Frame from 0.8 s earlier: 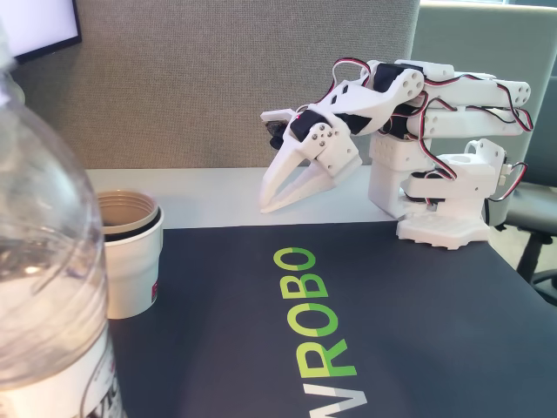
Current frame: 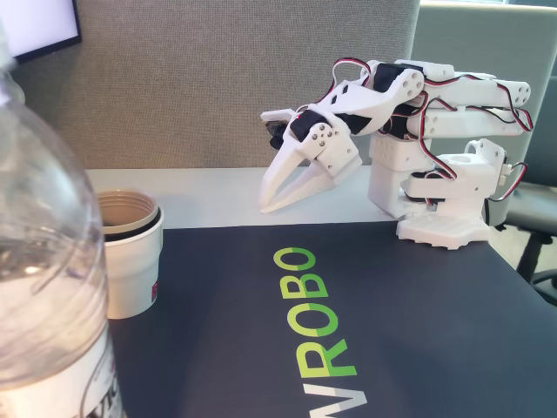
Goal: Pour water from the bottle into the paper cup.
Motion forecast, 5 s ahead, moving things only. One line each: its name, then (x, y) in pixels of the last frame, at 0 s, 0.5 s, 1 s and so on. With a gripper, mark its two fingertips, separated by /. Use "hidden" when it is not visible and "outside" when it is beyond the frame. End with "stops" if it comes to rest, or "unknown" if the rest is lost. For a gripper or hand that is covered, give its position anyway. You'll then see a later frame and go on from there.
stacked paper cups: (121, 253) (121, 253) (121, 253) (120, 253) (119, 253) (118, 253) (117, 264) (139, 232) (160, 200) (167, 182) (155, 183)
clear plastic water bottle: (37, 287) (37, 287) (37, 287) (35, 289) (33, 290) (31, 292) (4, 205) (31, 138) (58, 71) (72, 36) (67, 49)
right gripper: (261, 206)/(262, 212) (257, 206)/(258, 211) (253, 205)/(255, 210) (219, 227)/(206, 218) (184, 249)/(158, 226) (150, 272)/(109, 233) (136, 282)/(103, 244) (160, 253)/(124, 215) (185, 225)/(145, 186) (194, 207)/(153, 168) (182, 207)/(142, 169)

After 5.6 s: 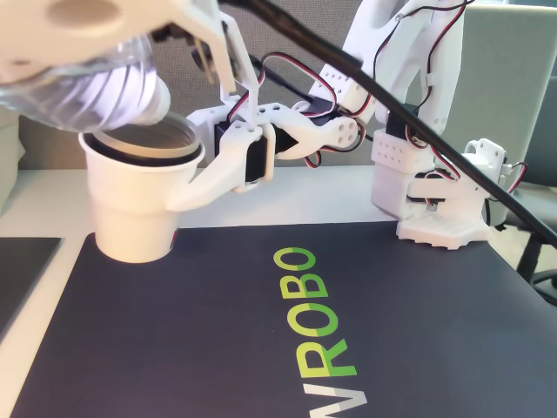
stacked paper cups: (140, 185) (149, 196) (157, 205) (161, 207) (167, 208) (172, 208) (177, 208) stops
clear plastic water bottle: (61, 65) (62, 78) (64, 91) (70, 102) (77, 90) (85, 78) (93, 69) (99, 75) (103, 82) stops
right gripper: (167, 206)/(129, 170) (177, 218)/(138, 181) (185, 227)/(145, 191) (188, 230)/(149, 193) (195, 231)/(154, 194) (201, 232)/(159, 195) (206, 232)/(163, 194) (208, 228)/(165, 192) stops

